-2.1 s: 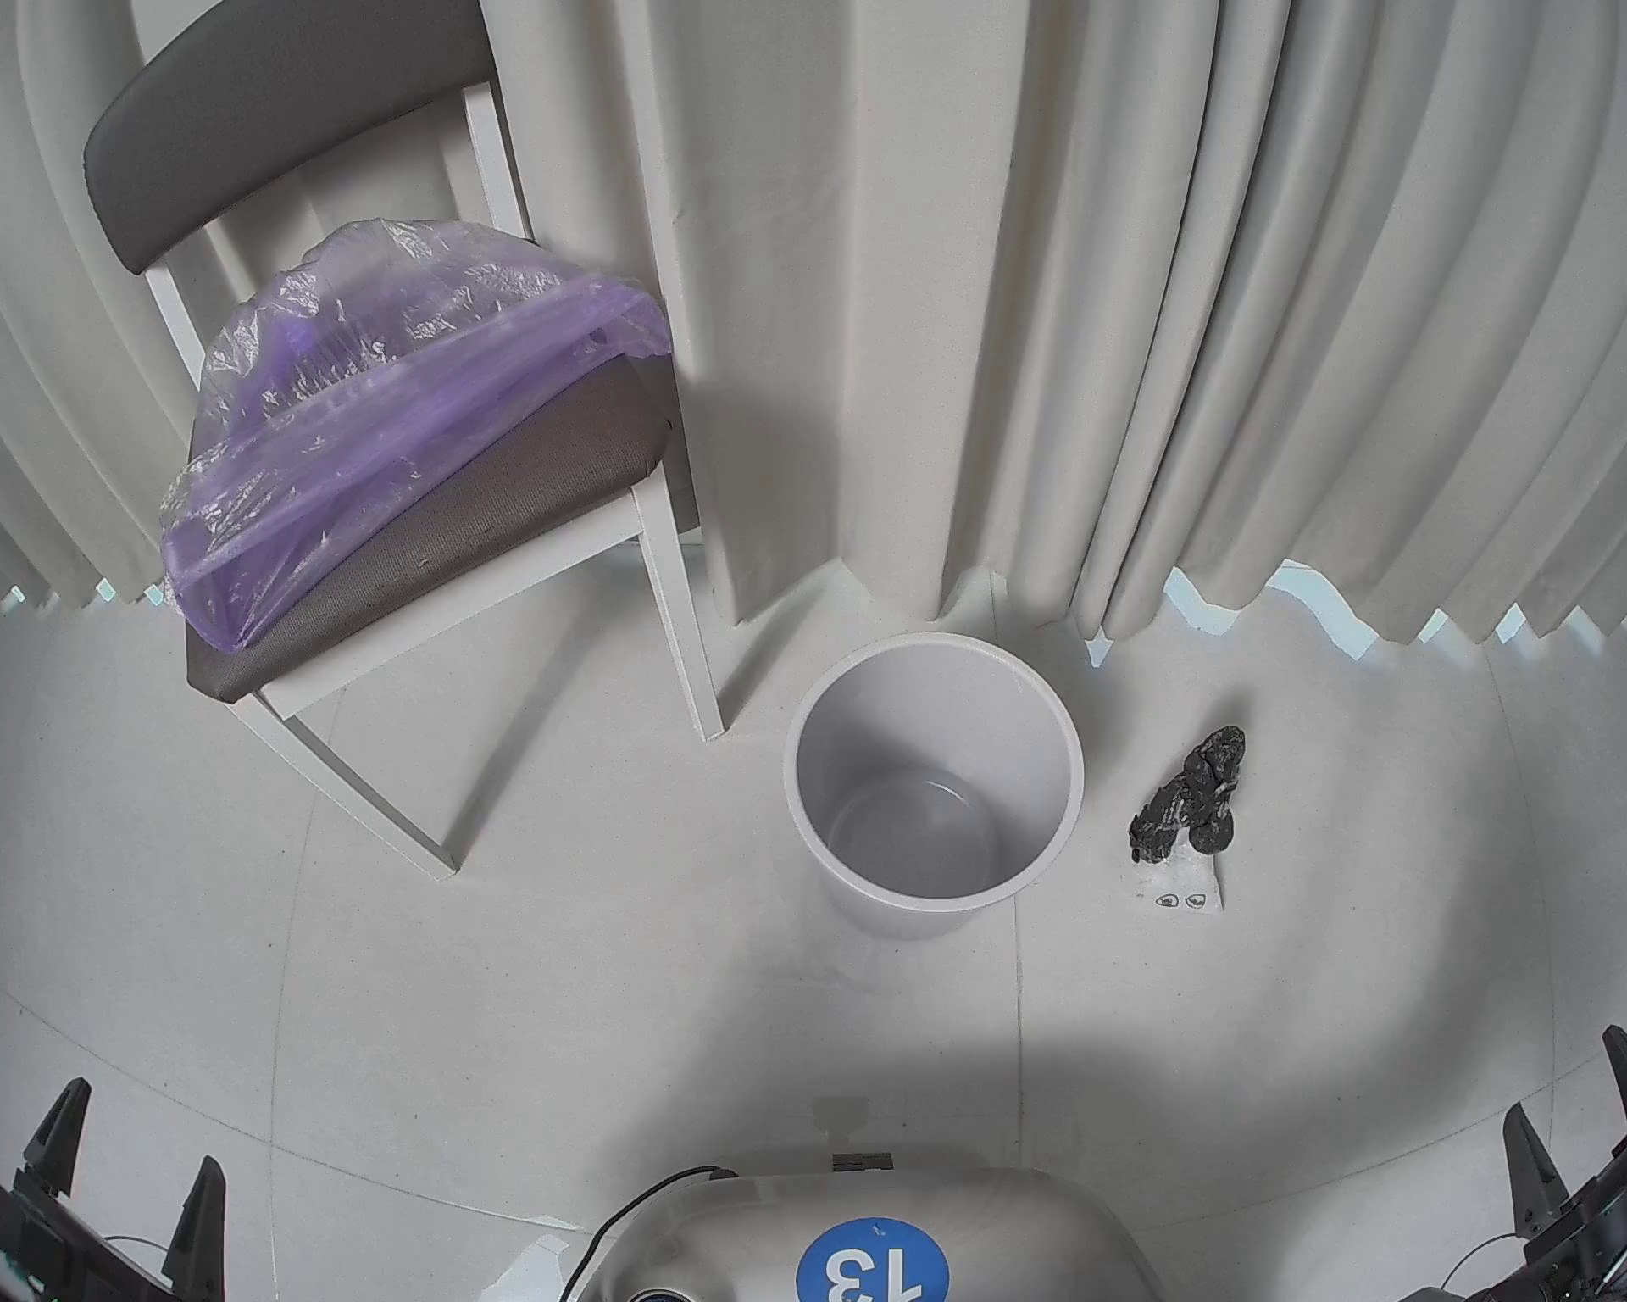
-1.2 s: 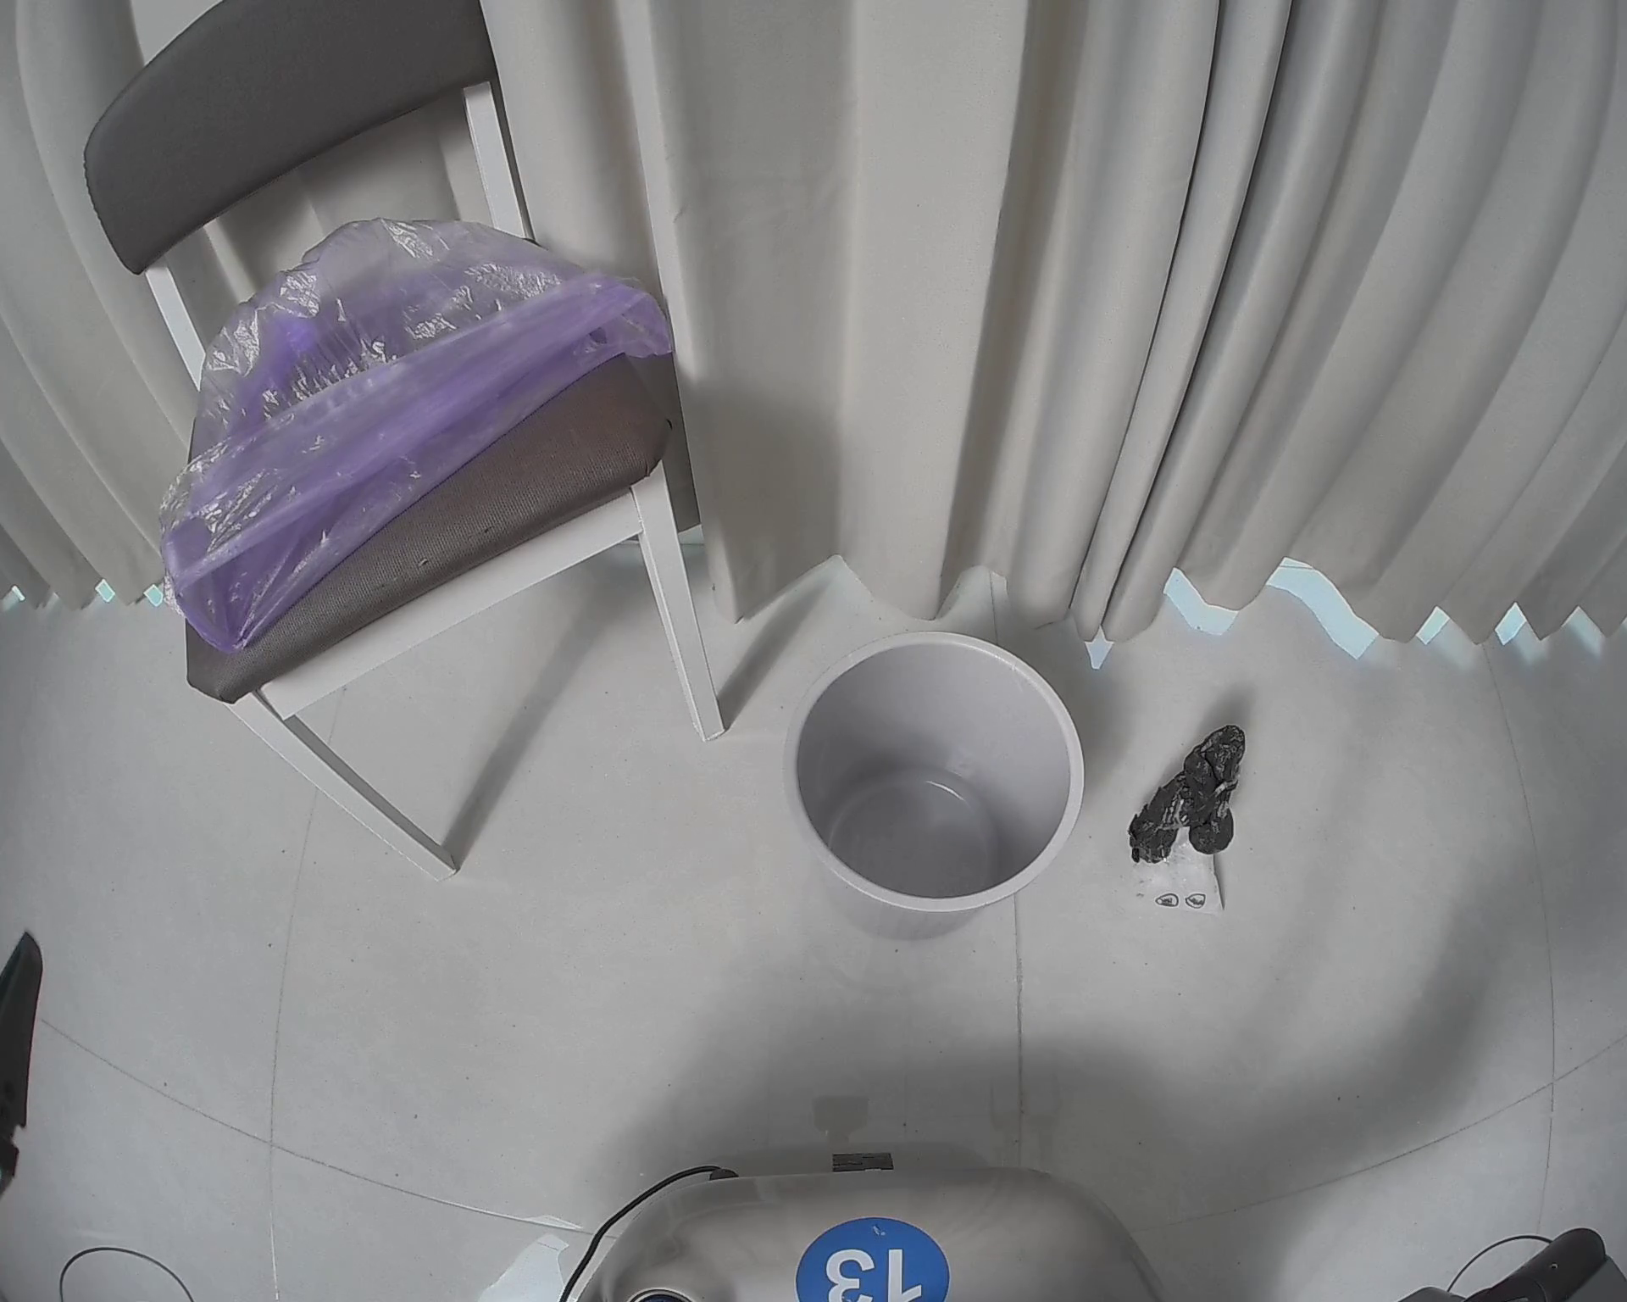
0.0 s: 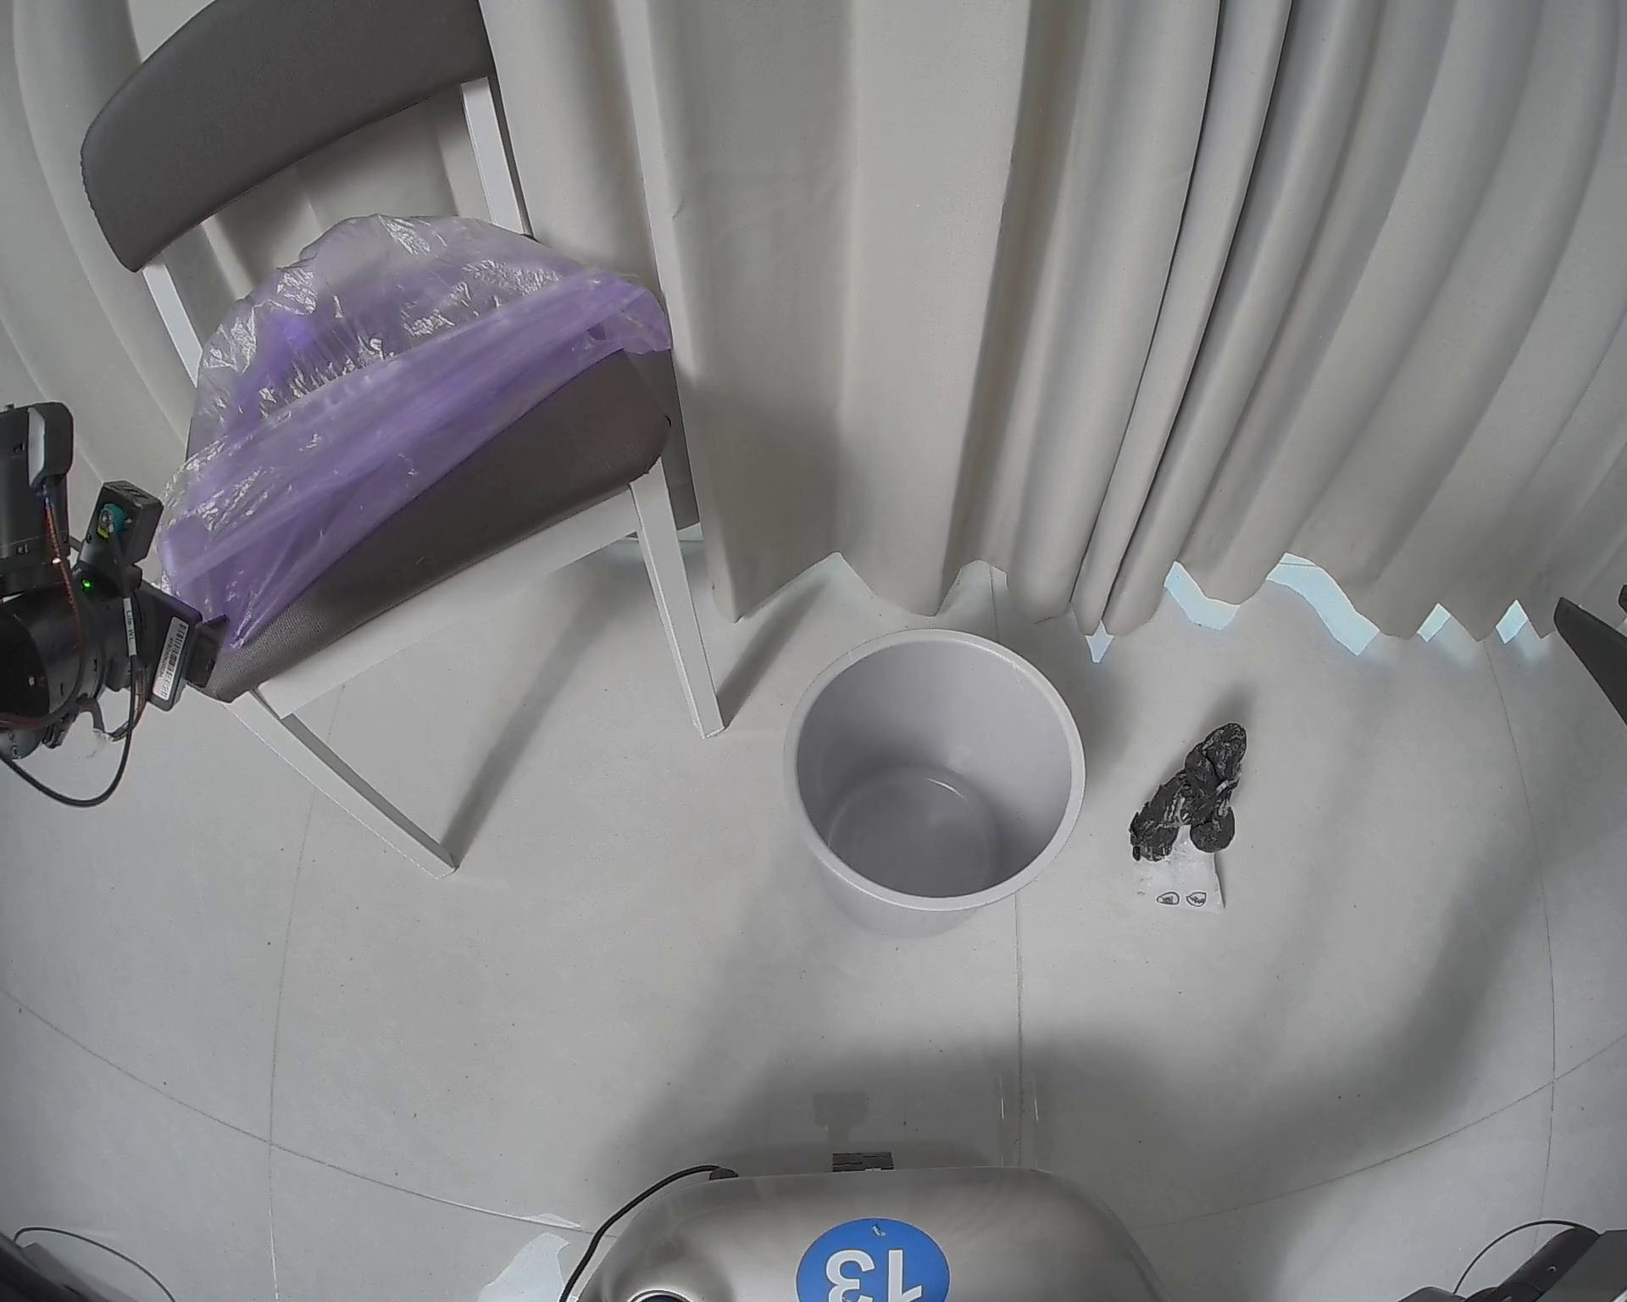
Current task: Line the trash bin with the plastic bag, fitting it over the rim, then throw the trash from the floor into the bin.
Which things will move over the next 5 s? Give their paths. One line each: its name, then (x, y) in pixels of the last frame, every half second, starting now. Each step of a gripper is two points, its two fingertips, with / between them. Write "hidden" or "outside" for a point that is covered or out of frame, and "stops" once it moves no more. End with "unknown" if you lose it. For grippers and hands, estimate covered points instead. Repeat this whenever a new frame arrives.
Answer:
purple plastic bag: (376, 402) (376, 402) (376, 402) (376, 402) (376, 402) (380, 395) (378, 375) (372, 347) (366, 319) (387, 311) (431, 307)
robot's left gripper: (114, 564)/(225, 633) (127, 521)/(232, 588) (127, 524)/(227, 596) (134, 518)/(231, 587) (155, 528)/(222, 576) (180, 545)/(185, 549) (163, 500)/(168, 503) (133, 384)/(138, 386) (121, 296)/(127, 298) (171, 260)/(177, 261) (246, 185)/(253, 186)
robot's right gripper: (1571, 598)/outside (1564, 558)/(1619, 570) (1563, 550)/(1617, 566) (1560, 556)/(1614, 571) (1558, 559)/(1611, 573) (1552, 556)/(1604, 569) (1532, 419)/(1590, 486) (1380, 639)/(1470, 601) (1380, 705)/(1469, 604) (1264, 753)/(1370, 611) (1113, 809)/(1248, 660)

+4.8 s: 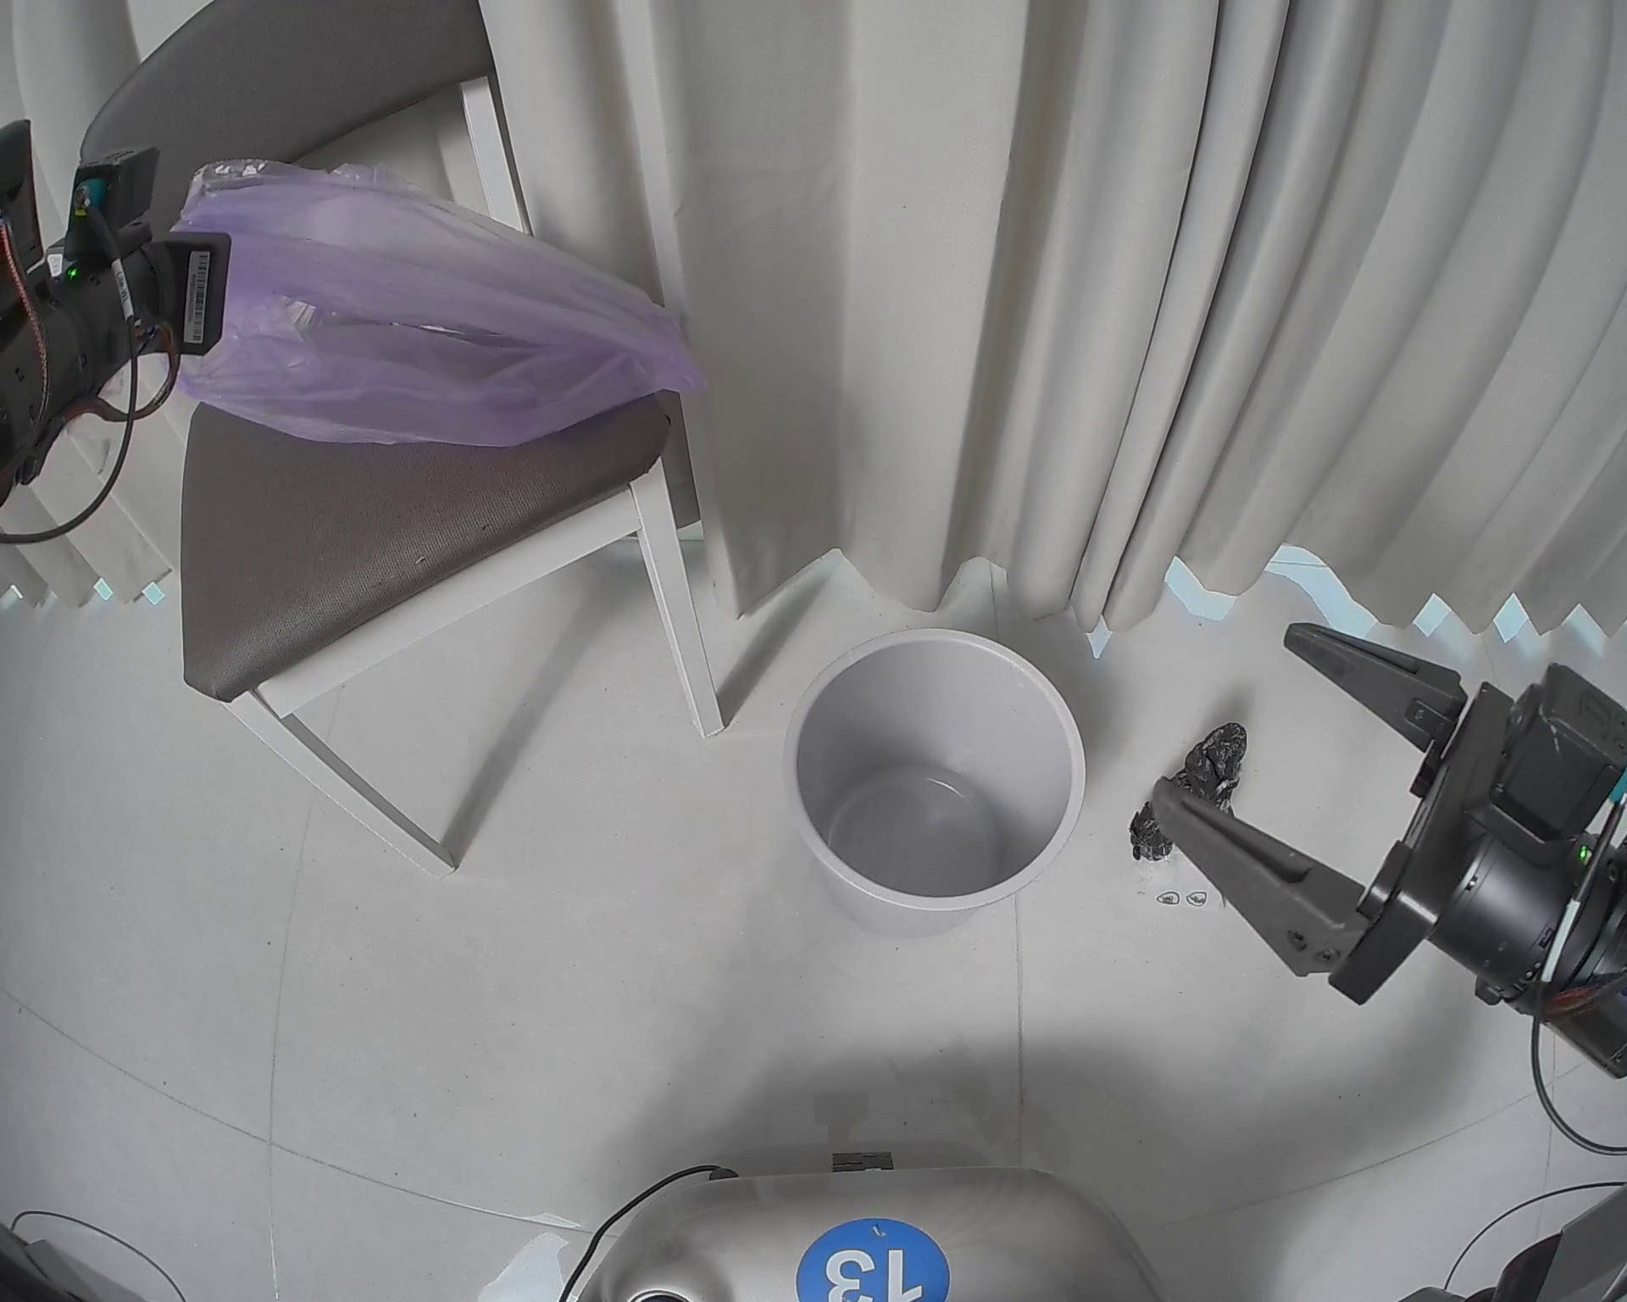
purple plastic bag: (414, 315) (455, 295) (501, 270) (534, 290) (541, 295) (531, 300) (526, 310) (541, 310) (569, 305) (615, 298) (666, 285)
robot's left gripper: (215, 228)/(221, 229) (283, 132)/(291, 132) (356, 35)/(364, 34) (404, 3)/(413, 2) outside outside outside outside outside outside outside
robot's right gripper: (1161, 796)/(1287, 645) (1080, 709)/(1234, 592) (909, 793)/(1075, 690) (832, 829)/(998, 732) (770, 717)/(951, 680) (682, 738)/(860, 717) (592, 753)/(767, 750) (640, 654)/(803, 678) (652, 650)/(807, 676) (719, 588)/(864, 625) (752, 593)/(891, 629)

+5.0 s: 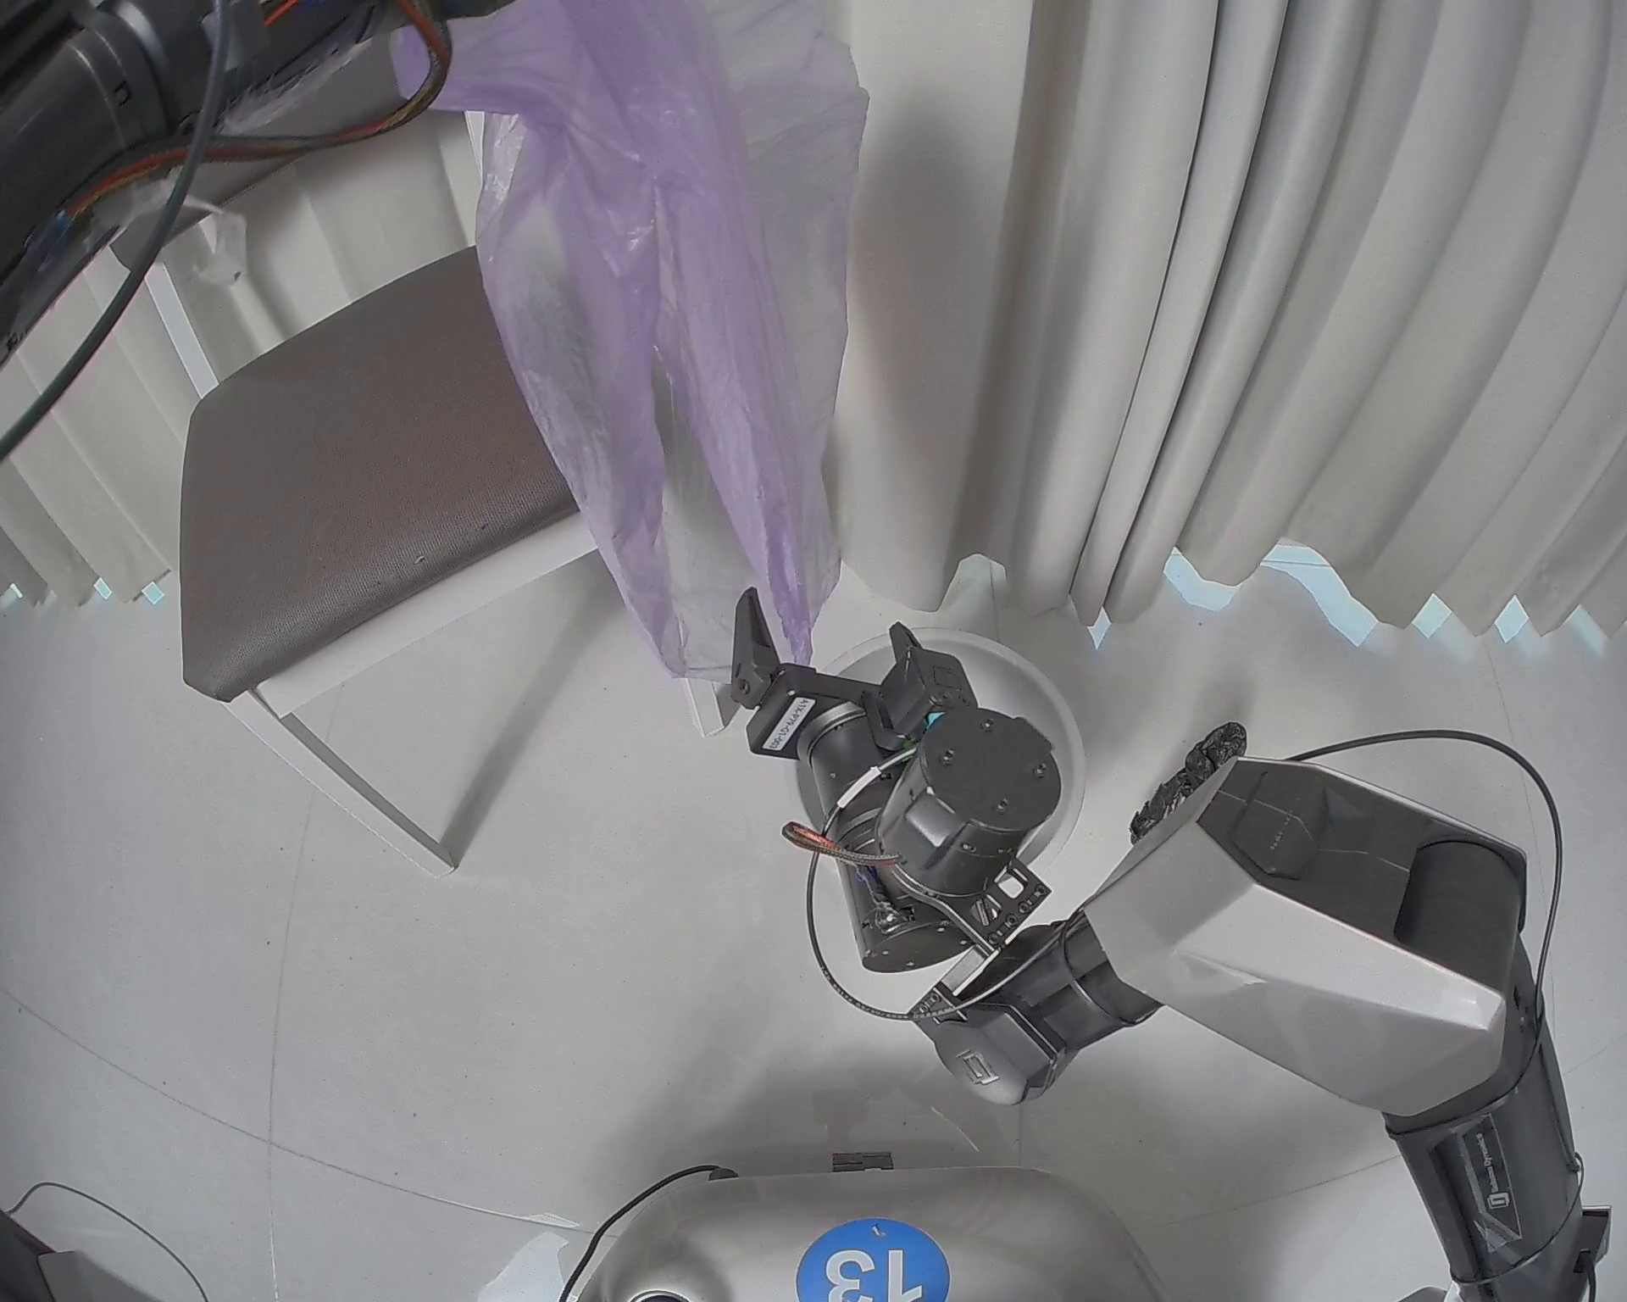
purple plastic bag: (666, 285) (658, 282) (666, 277) (697, 302) (728, 326) (827, 508) (969, 694) (1009, 701) (959, 729) (942, 752) (930, 757)
robot's left gripper: outside outside outside outside outside (573, 378)/(583, 381) (783, 715)/(793, 720) (962, 716)/(971, 719) (929, 768)/(937, 769) (896, 804)/(902, 804) (841, 790)/(847, 789)
robot's right gripper: (752, 593)/(891, 629) (765, 599)/(901, 635) (779, 603)/(913, 638) (842, 619)/(862, 625) (899, 592)/(905, 593) (1089, 602)/(1095, 602) (1215, 637)/(1220, 636) (1007, 581)/(1014, 582) (952, 625)/(958, 626) (1008, 622)/(1014, 623) (1017, 663)/(1022, 664)

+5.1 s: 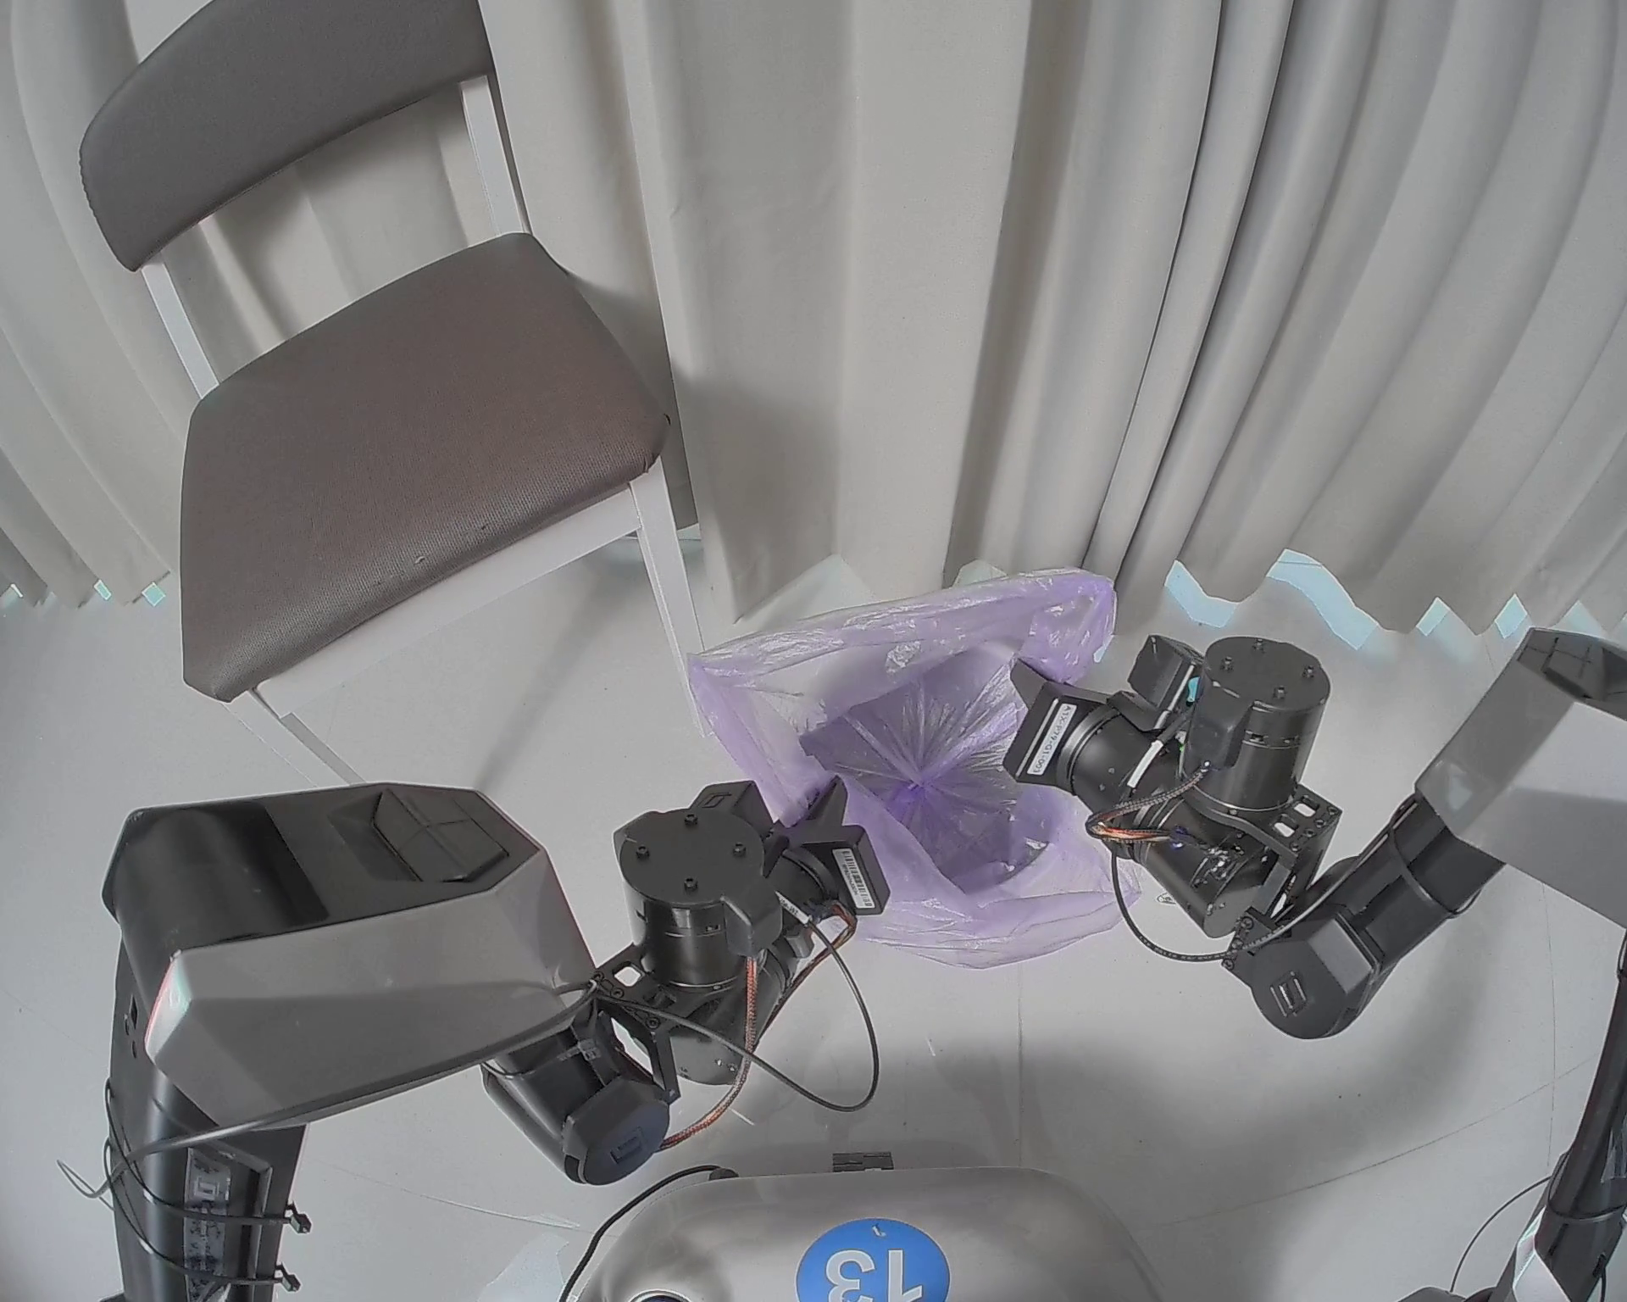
purple plastic bag: (928, 758) (910, 748) (885, 739) (905, 736) (906, 746) (874, 760) (864, 772) (890, 783) (915, 793) stops
robot's left gripper: (826, 794)/(833, 793) (794, 759)/(801, 758) (786, 730)/(793, 729) (799, 732)/(805, 731) (797, 774)/(804, 773) (734, 761)/(739, 760) (713, 706)/(720, 705) (762, 739)/(769, 738) (759, 811)/(765, 811) (740, 810)/(746, 810) (745, 790)/(751, 790)
robot's right gripper: (1014, 671)/(1020, 673) (979, 663)/(984, 665) (896, 745)/(902, 746) (1002, 704)/(1007, 706) (1068, 687)/(1073, 689) (945, 781)/(950, 782) (938, 724)/(943, 725) (1022, 751)/(1027, 752) (1076, 760)/(1082, 761) (1098, 760)/(1103, 760) (1122, 812)/(1127, 810)

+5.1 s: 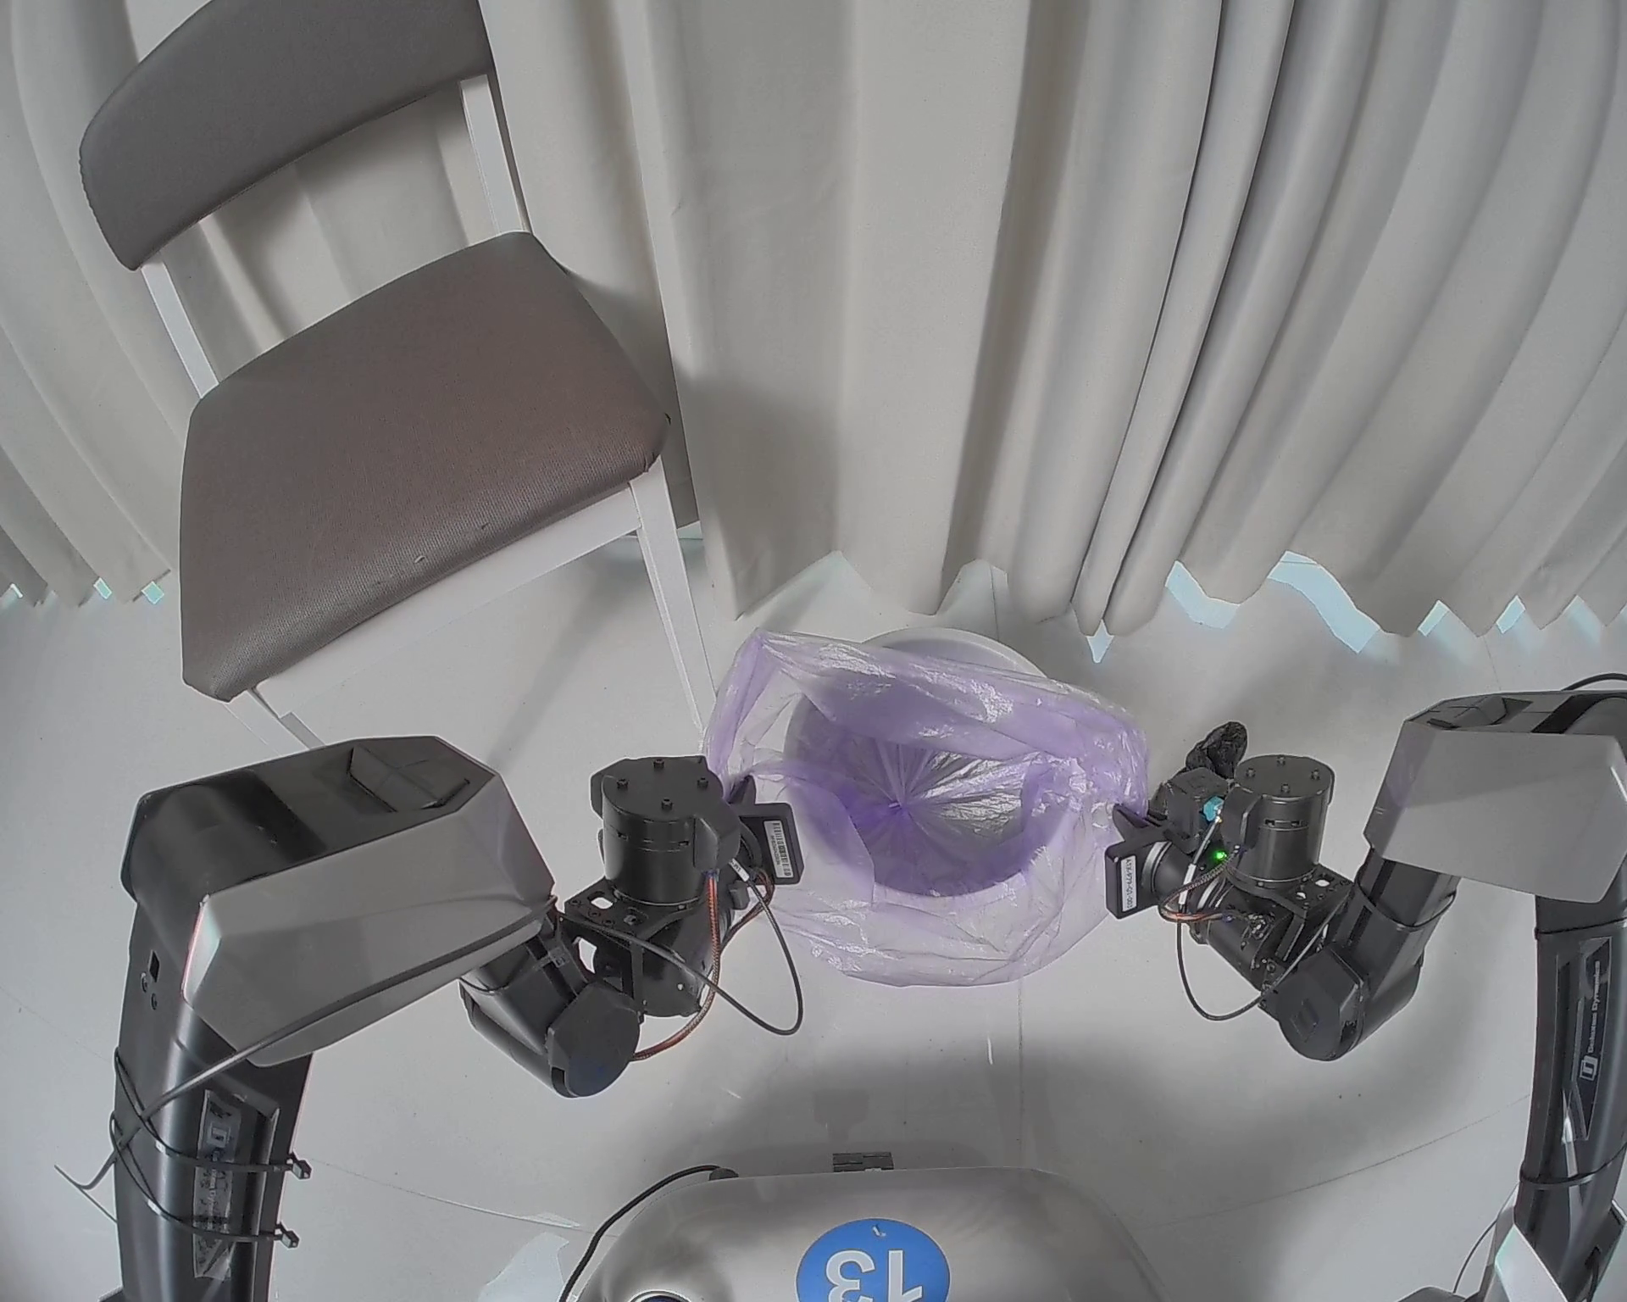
purple plastic bag: (925, 804) (918, 783) (903, 773) (909, 774) (921, 779) (925, 776) (921, 775) stops
robot's left gripper: (744, 788)/(750, 788) (728, 759)/(734, 758) (718, 758)/(724, 757) (711, 738)/(717, 737) (749, 769)/(755, 769) (721, 748)/(727, 747) (719, 743)/(725, 742) (719, 741)/(724, 740) (723, 739)/(728, 738) (721, 742)/(736, 739) (649, 755)/(768, 744)
robot's right gripper: (1114, 809)/(1118, 807) (1121, 778)/(1126, 777) (1072, 750)/(1077, 749) (1018, 777)/(1023, 776) (1106, 750)/(1111, 750) (1134, 755)/(1139, 755) (1124, 785)/(1129, 785) (1119, 794)/(1124, 793) (1077, 817)/(1179, 800) (1104, 809)/(1212, 783) (1109, 785)/(1222, 757)

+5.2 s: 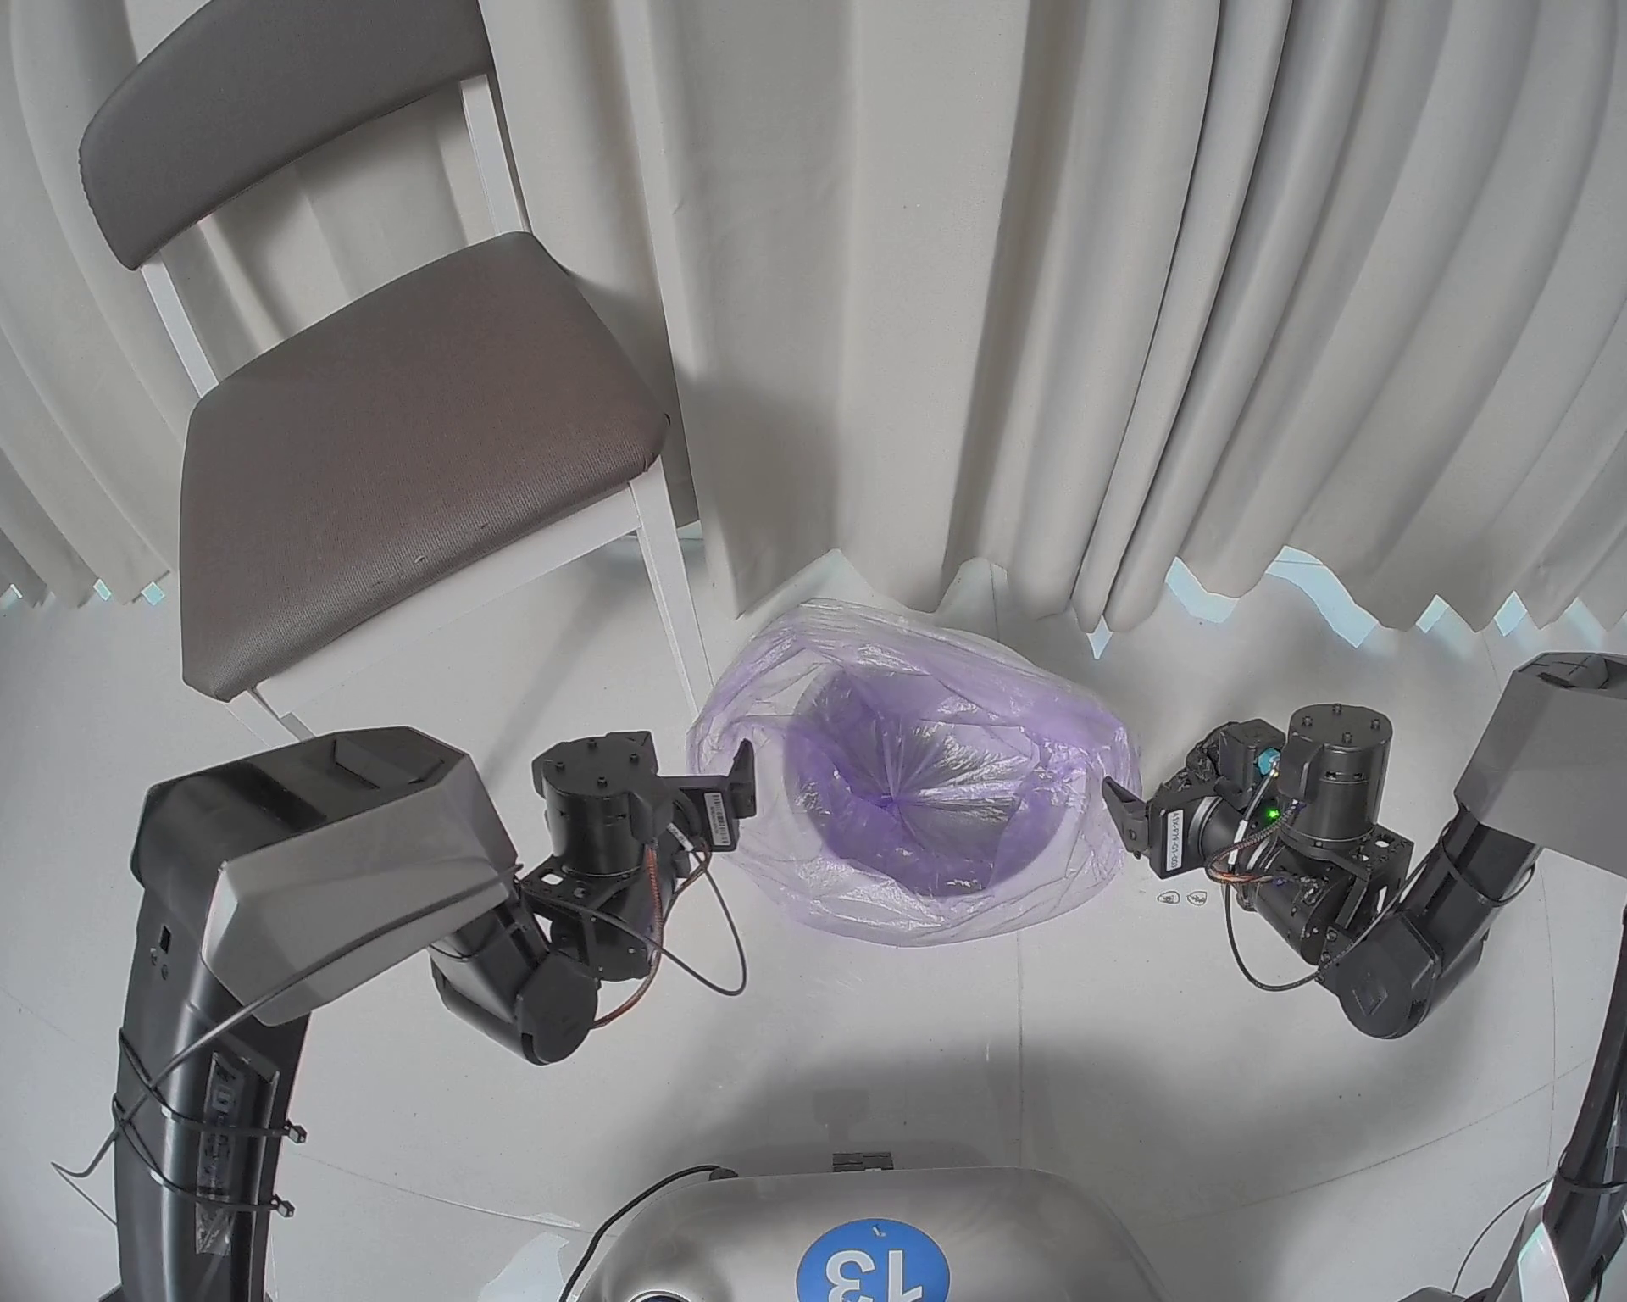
robot's left gripper: (614, 756)/(736, 760) (602, 767)/(720, 775) (622, 775)/(736, 775) (600, 744)/(723, 750) (590, 707)/(716, 711) (585, 707)/(711, 710) (583, 710)/(708, 714) (582, 712)/(707, 715) (577, 710)/(702, 714) stops
robot's right gripper: (1109, 781)/(1223, 751) (1098, 766)/(1215, 735) (1037, 635)/(1159, 603) (995, 715)/(1083, 614) (981, 763)/(1051, 652) (959, 755)/(1022, 658) (1006, 655)/(1009, 650) (997, 569)/(1001, 566) (978, 591)/(982, 588) (987, 605)/(991, 604) (971, 641)/(975, 639)

